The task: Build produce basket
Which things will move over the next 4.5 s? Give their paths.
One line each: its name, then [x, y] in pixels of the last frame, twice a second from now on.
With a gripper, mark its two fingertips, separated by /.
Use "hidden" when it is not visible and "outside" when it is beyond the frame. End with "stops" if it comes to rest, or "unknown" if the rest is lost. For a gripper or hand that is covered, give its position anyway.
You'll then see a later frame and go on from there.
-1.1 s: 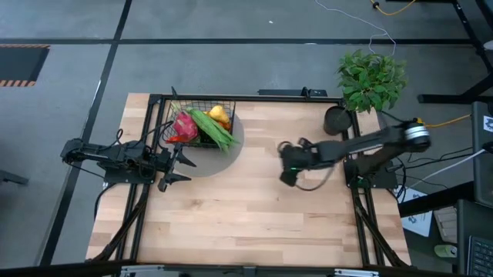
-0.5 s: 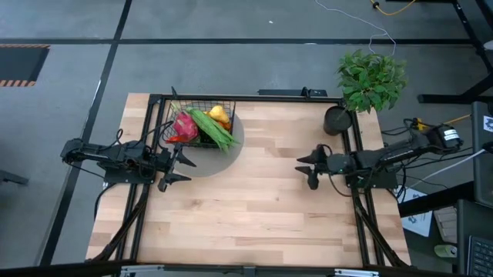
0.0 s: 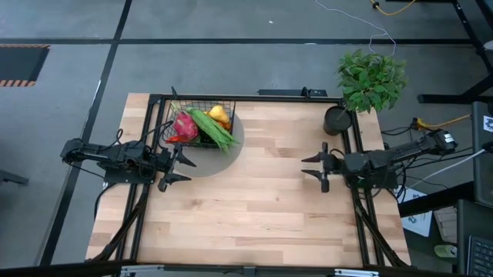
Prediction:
robot's right gripper: [301, 170]/[302, 162] [310, 164]/[310, 155] [310, 159]/[310, 150] [309, 152]/[311, 143] [309, 150]/[311, 142] [310, 165]/[308, 155] stops

